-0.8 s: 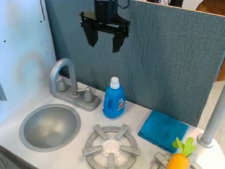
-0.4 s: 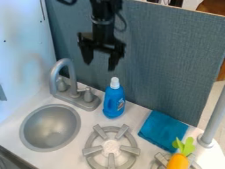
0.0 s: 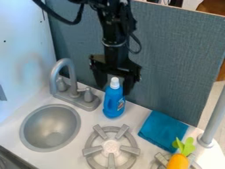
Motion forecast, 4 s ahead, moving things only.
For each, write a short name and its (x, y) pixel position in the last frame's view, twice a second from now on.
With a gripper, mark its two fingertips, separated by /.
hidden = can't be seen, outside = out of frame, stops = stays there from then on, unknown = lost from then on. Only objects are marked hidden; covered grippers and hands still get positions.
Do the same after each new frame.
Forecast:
orange toy carrot with green leaves: (179, 161) (179, 161) (178, 162) (176, 163) (175, 165) (155, 153) (118, 137) (91, 127) (98, 134)
black robot gripper: (101, 89)/(126, 95) (127, 136)/(151, 152) (140, 152)/(162, 165) (150, 159)/(169, 167) (159, 166)/(177, 168) (146, 154)/(161, 160) (110, 138)/(125, 140) (83, 130)/(97, 126) (93, 138)/(106, 132)

